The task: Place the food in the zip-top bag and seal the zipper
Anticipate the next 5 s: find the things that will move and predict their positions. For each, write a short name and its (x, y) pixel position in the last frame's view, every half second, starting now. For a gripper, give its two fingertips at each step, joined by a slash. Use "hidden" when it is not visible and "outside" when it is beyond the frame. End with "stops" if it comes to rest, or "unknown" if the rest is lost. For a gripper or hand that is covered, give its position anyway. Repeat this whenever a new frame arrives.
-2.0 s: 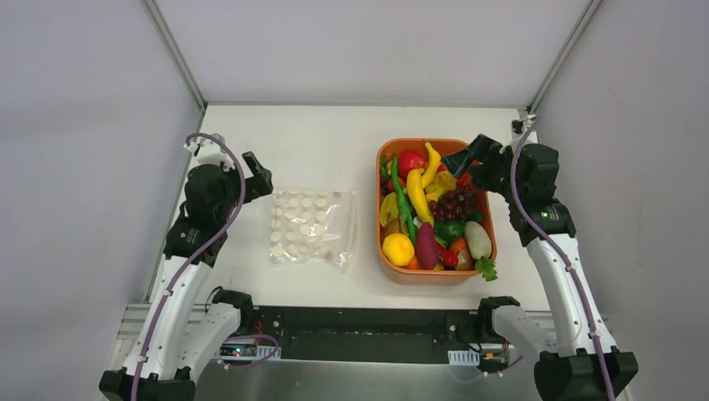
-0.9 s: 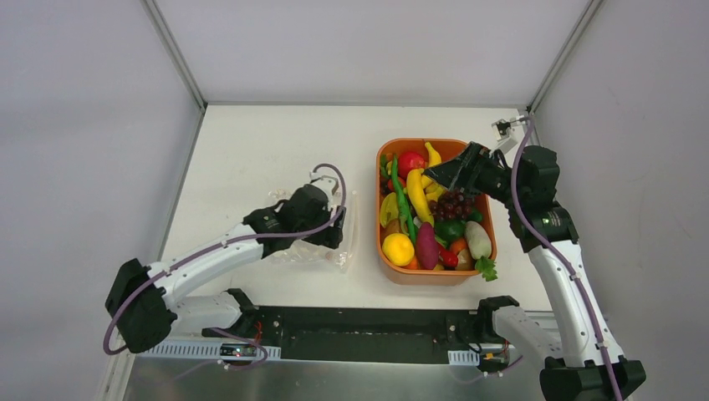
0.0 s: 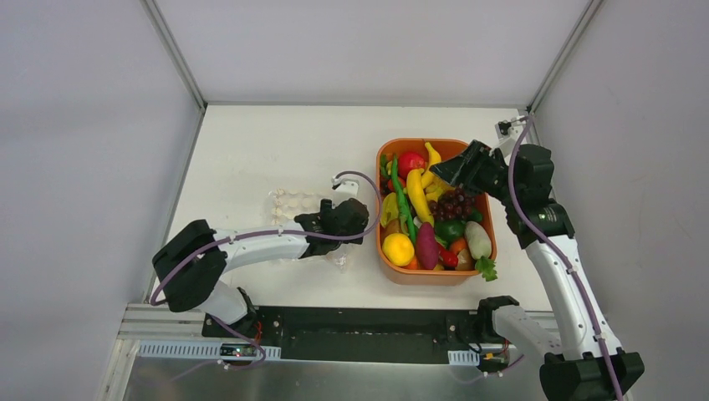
clear zip-top bag: (312, 227) (305, 225) (295, 219) (296, 210) (295, 209) (295, 210) (297, 210) (302, 212) (303, 212) (301, 210) (297, 210)
robot's left gripper: (339, 224)/(358, 227) (340, 230)/(344, 231) (332, 223)/(332, 223) (315, 211)/(315, 211) (309, 215)/(309, 215) (308, 217)/(308, 217) (292, 216)/(292, 216) (297, 221)/(301, 221) (300, 223)/(310, 225) (283, 221)/(283, 221) (281, 218)/(281, 218)
robot's right gripper: (432, 167)/(445, 172) (432, 166)/(443, 172) (426, 166)/(434, 171) (359, 195)/(366, 197) (323, 205)/(330, 207) (316, 208)/(318, 209) (333, 206)/(333, 206) (330, 209)/(330, 209) (328, 212)/(328, 212) (344, 210)/(344, 210) (336, 215)/(339, 214)

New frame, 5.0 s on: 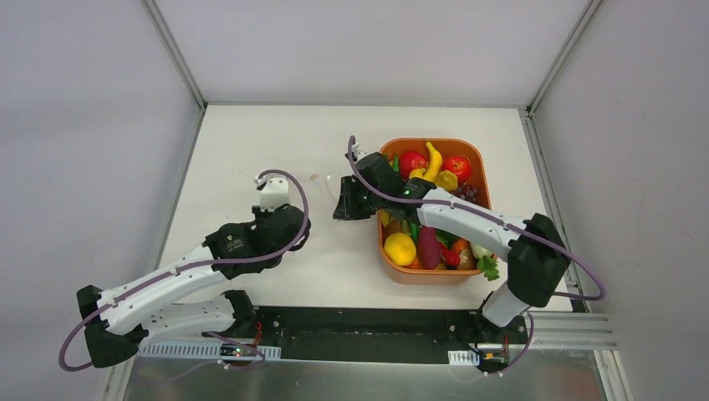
clear zip-top bag: (297, 210) (296, 208) (301, 209) (301, 209) (301, 209) (303, 210) (307, 214) (308, 218) (309, 223) (299, 215) (299, 216)
yellow lemon: (400, 249) (400, 249) (400, 249) (400, 248) (399, 246) (380, 219) (351, 206) (334, 216) (307, 222) (301, 217) (297, 218)
robot's left gripper: (281, 218)/(281, 218) (291, 218)/(291, 218) (300, 219)/(300, 219) (300, 218)/(300, 218) (300, 218)/(300, 218) (302, 220)/(302, 220) (309, 222)/(309, 222) (309, 221)/(309, 221) (306, 219)/(306, 219) (295, 215)/(295, 215) (298, 216)/(298, 216)
robot's right gripper: (334, 215)/(340, 214) (359, 214)/(379, 204) (386, 249)/(409, 236) (390, 250)/(410, 239) (391, 247)/(409, 236) (379, 220)/(396, 211) (350, 204)/(367, 198) (333, 213)/(351, 207) (339, 210)/(360, 200) (362, 203)/(385, 199) (414, 213)/(442, 215)

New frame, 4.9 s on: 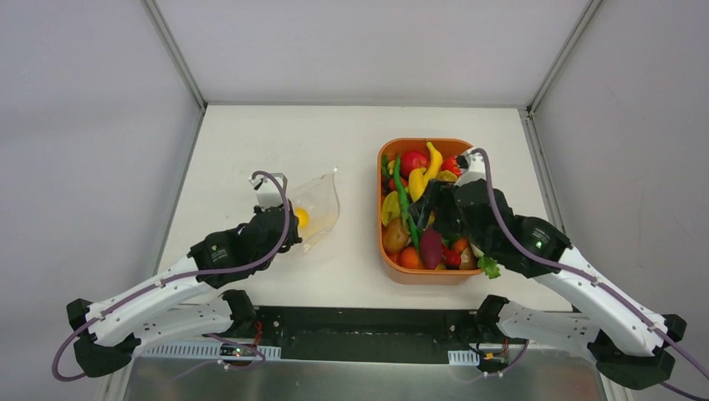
clear zip-top bag: (299, 216) (302, 219) (304, 223) (307, 224) (312, 227) (311, 232) stops
purple sweet potato: (431, 247) (429, 247) (426, 242) (407, 234) (365, 243) (345, 236) (331, 226) (299, 246) (286, 253) stops
robot's left gripper: (297, 216)/(297, 216) (301, 219)/(301, 219) (299, 227)/(299, 227) (302, 232)/(302, 232) (310, 236)/(310, 236) (315, 242)/(315, 242) (313, 240)/(313, 240) (301, 234)/(301, 234) (304, 236)/(304, 236) stops
robot's right gripper: (410, 207)/(436, 208) (420, 236)/(442, 239) (420, 235)/(434, 237) (409, 225)/(421, 225) (357, 245)/(367, 243) (332, 239)/(343, 237) (324, 218)/(342, 217) (337, 222)/(356, 215) (391, 223)/(408, 221) (396, 232)/(409, 231) (387, 237)/(400, 236)

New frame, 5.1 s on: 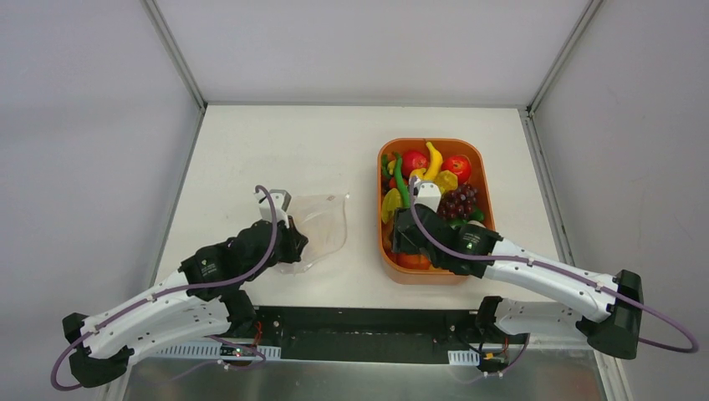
purple sweet potato: (285, 254) (285, 254) (285, 254) (285, 254) (285, 254) hidden hidden (300, 268) (296, 267) (292, 266) (290, 264)
brown potato: (395, 236) (395, 236) (396, 235) (396, 231) (393, 229) (369, 240) (349, 241) (332, 237) (321, 231) (314, 226) (315, 226)
robot's right gripper: (392, 235)/(407, 234) (388, 227)/(413, 228) (391, 226)/(406, 227) (396, 223)/(409, 224) (394, 223)/(405, 223) (372, 231)/(382, 229) (342, 232)/(352, 229) (335, 218)/(345, 215) (338, 221)/(353, 212) (380, 216)/(395, 212) (385, 212)/(398, 212)

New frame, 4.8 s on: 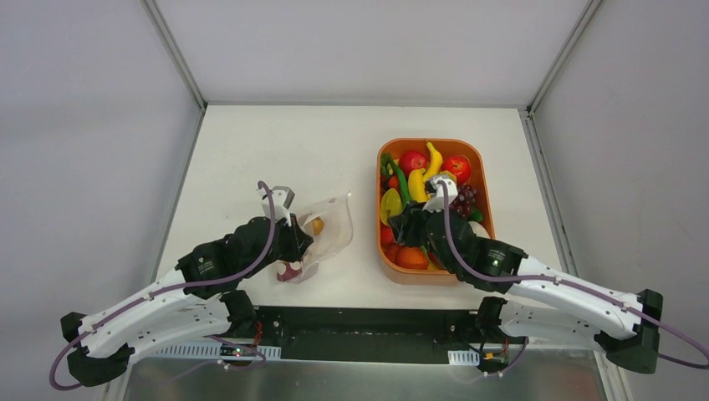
long green chili pepper: (407, 196) (407, 196) (407, 199) (407, 199) (407, 199) (407, 200) (407, 201) (407, 200) (389, 208) (377, 234) (365, 237)
robot's right gripper: (389, 218)/(402, 216) (391, 198)/(406, 200) (384, 197)/(401, 198) (381, 200)/(403, 199) (395, 194)/(411, 193) (404, 209)/(417, 208) (407, 204)/(417, 203) (408, 202)/(412, 202) (400, 206)/(403, 206) (385, 246)/(387, 245) (381, 257)/(383, 256)

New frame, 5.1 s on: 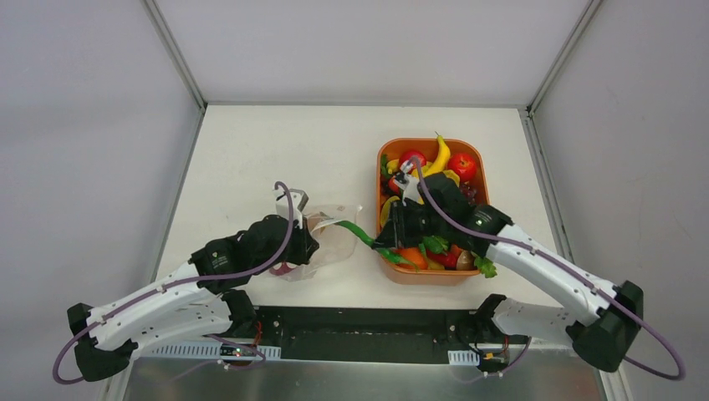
clear zip-top bag: (314, 240) (307, 243) (310, 244) (304, 240) (303, 239) (303, 239) (302, 236) (302, 232) stops
brown potato: (315, 229) hidden hidden hidden hidden hidden hidden hidden hidden hidden (301, 223)
long green chili pepper: (362, 236) (339, 230) (325, 226) (320, 226) (319, 227) (315, 228) stops
robot's left gripper: (319, 243)/(319, 243) (327, 244)/(327, 244) (335, 250)/(335, 250) (319, 243)/(319, 243) (316, 243)/(316, 243) (319, 245)/(319, 245) (322, 245)/(322, 245) (312, 236)/(312, 236) (303, 234)/(303, 234) stops
robot's right gripper: (374, 246)/(376, 246) (342, 234)/(345, 234) (329, 227)/(333, 227) (325, 229)/(342, 229) (332, 246)/(344, 244) (329, 245)/(331, 245) (319, 240)/(321, 240) (307, 242)/(320, 242) (310, 240)/(327, 235) (379, 205)/(395, 203) (410, 208)/(422, 209)

